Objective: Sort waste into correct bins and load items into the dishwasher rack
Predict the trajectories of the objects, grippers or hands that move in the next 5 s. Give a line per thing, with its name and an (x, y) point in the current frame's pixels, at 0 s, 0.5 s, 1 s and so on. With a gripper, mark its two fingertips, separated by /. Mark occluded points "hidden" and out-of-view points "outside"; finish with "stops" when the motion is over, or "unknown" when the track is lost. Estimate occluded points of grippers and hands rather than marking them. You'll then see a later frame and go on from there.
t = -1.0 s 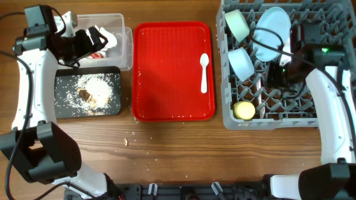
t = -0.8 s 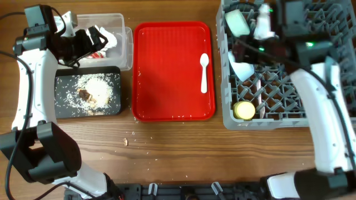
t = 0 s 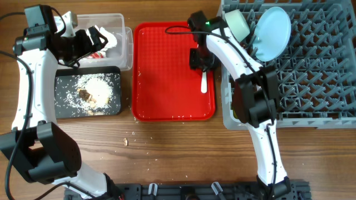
white plastic spoon: (204, 72) (204, 71) (231, 75) (275, 94) (273, 101) (269, 106) stops
robot's left gripper: (85, 52)/(107, 41) (85, 52)/(107, 41) (85, 52)/(107, 41) (85, 52)/(107, 41) (85, 52)/(107, 41) (85, 52)/(107, 41) (85, 52)/(107, 41) (85, 52)/(107, 41) (85, 52)/(107, 41) (86, 52)/(107, 41) (104, 38)/(132, 41)
robot's right gripper: (196, 71)/(207, 71) (201, 72)/(202, 73) (238, 58)/(240, 58) (277, 92)/(279, 92) (278, 80)/(285, 81) (250, 71)/(280, 79) (266, 58)/(302, 57) (254, 100)/(284, 97) (252, 103)/(282, 100) stops

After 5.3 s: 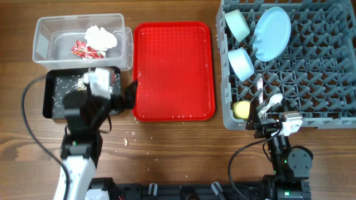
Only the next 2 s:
robot's left gripper: (109, 72)/(136, 79) (105, 100)/(134, 109) (104, 104)/(133, 112) stops

